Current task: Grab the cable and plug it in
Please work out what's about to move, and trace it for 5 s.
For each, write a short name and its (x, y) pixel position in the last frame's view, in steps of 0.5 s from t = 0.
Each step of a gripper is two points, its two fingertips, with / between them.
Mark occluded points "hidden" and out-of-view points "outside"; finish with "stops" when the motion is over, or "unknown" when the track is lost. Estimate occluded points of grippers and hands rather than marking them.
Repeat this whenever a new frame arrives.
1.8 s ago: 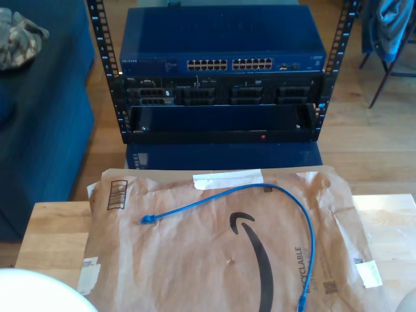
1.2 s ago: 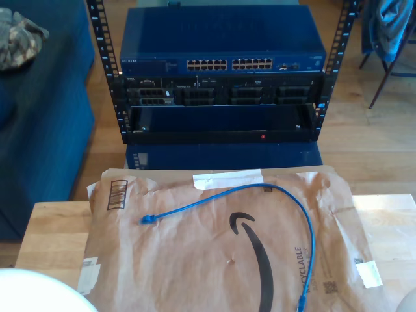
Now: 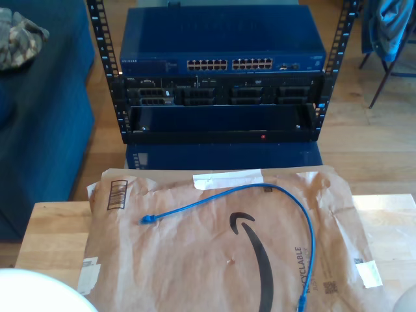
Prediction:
blue ethernet cable: (252, 223) (252, 223) (252, 223) (252, 223) (252, 223) (252, 223) (252, 223) (252, 223) (252, 223) (261, 223) (295, 221)
robot's left gripper: outside outside outside outside outside (6, 277)/(16, 233) (26, 269)/(35, 228) (26, 269)/(35, 228) (25, 268)/(34, 227) (25, 268)/(34, 227) (60, 231)/(67, 192)
robot's right gripper: outside outside outside outside (246, 149)/(255, 189) (166, 181)/(172, 216) (154, 200)/(161, 233) (154, 200)/(160, 229) (157, 202)/(162, 225) (170, 207)/(171, 210) (220, 174)/(220, 178)

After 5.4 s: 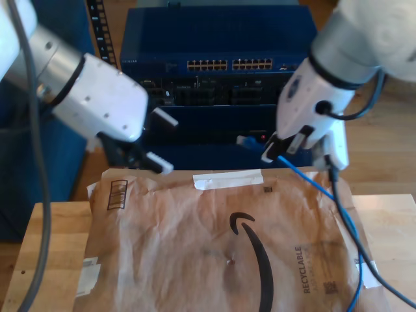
blue ethernet cable: (320, 212) (314, 203) (309, 194) (309, 185) (309, 184) (309, 186) (308, 186) (308, 186) (307, 190) (304, 189) (299, 187)
robot's left gripper: (163, 169)/(169, 129) (218, 115)/(227, 70) (233, 108)/(239, 64) (243, 117)/(249, 86) (244, 116)/(248, 93) (241, 109)/(243, 92) (242, 106)/(244, 94) (241, 103)/(242, 92) (240, 99)/(241, 91) (240, 97)/(240, 92) (238, 101)/(238, 97)
robot's right gripper: (268, 152)/(268, 156) (271, 137)/(270, 141) (274, 125)/(273, 129) (274, 107)/(274, 112) (275, 108)/(274, 112) (274, 110)/(274, 115) (274, 111)/(274, 115) (274, 111)/(273, 115) (272, 118)/(272, 122) (269, 115)/(269, 119) (270, 103)/(268, 132)

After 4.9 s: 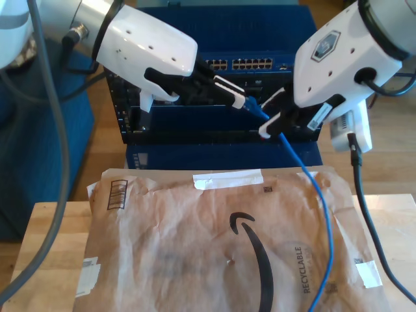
blue ethernet cable: (302, 189) (287, 176) (278, 164) (287, 157) (277, 160) (274, 160) (276, 161) (282, 161) (284, 162) (287, 163) (344, 166)
robot's left gripper: (237, 100)/(237, 97) (219, 96)/(219, 93) (193, 52)/(194, 52) (186, 39)/(189, 40) (181, 37)/(185, 38) (179, 43)/(183, 43) (177, 44)/(182, 45) (177, 45)/(182, 45) (177, 46)/(182, 46) (145, 40)/(187, 42) (65, 124)/(72, 116)
robot's right gripper: (268, 113)/(267, 124) (286, 40)/(284, 99) outside/(270, 71) outside/(272, 59) outside/(226, 86) (213, 5)/(208, 74) (210, 21)/(206, 68) (207, 31)/(204, 61) (205, 40)/(204, 51) (202, 47)/(200, 58) (285, 32)/(282, 41)

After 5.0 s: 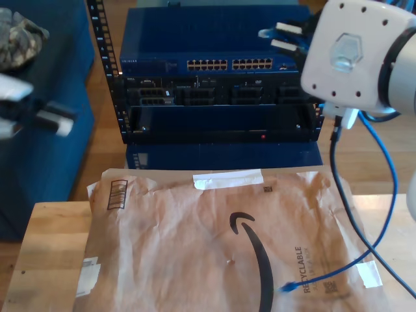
blue ethernet cable: (344, 166) (378, 199) (380, 208) (382, 217) (382, 221) (380, 222) (368, 223) (347, 216) (341, 212) (335, 208) (331, 205)
robot's left gripper: (65, 124)/(72, 116) outside outside outside outside outside outside stops
robot's right gripper: (285, 32)/(282, 41) (337, 73)/(335, 80) (336, 91)/(335, 98) (334, 108)/(333, 114) (333, 114)/(331, 120) (333, 115)/(331, 121) (319, 117)/(318, 123) (284, 95)/(283, 101) (277, 103)/(277, 109) (268, 102)/(268, 107) (270, 87)/(270, 92)

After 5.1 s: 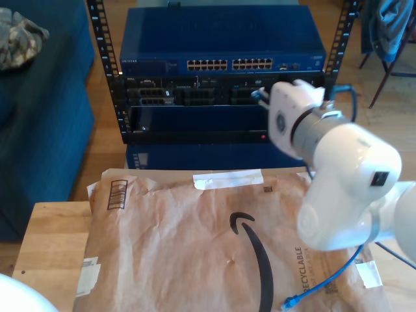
blue ethernet cable: (331, 205) (323, 192) (313, 187) (310, 182) (307, 177) (306, 172) (305, 170) (304, 169) (304, 167) (306, 164) (307, 164)
robot's right gripper: (266, 94)/(266, 100) (269, 83)/(268, 88) (258, 80)/(257, 84) (263, 77)/(262, 81) (266, 69)/(265, 73) (272, 71)/(271, 75) (270, 69)/(269, 73) (269, 68)/(268, 72) (271, 67)/(270, 71) (278, 68)/(277, 72) (275, 63)/(274, 67)

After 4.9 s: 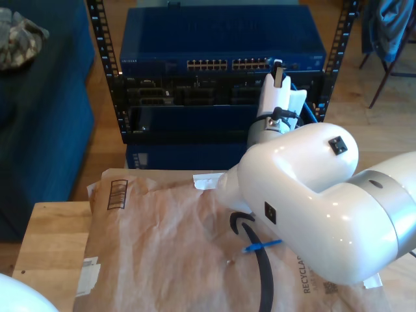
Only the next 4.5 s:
blue ethernet cable: (307, 164) (306, 165) (304, 165) (303, 165) (302, 164) (299, 165) (297, 167) (296, 171) stops
robot's right gripper: (276, 65)/(275, 69) (272, 65)/(271, 69) (271, 68)/(270, 72) (270, 69)/(269, 73) (267, 66)/(266, 69) (266, 62)/(264, 70) (270, 66)/(268, 79) (286, 71)/(288, 97) (393, 93)/(400, 133) outside

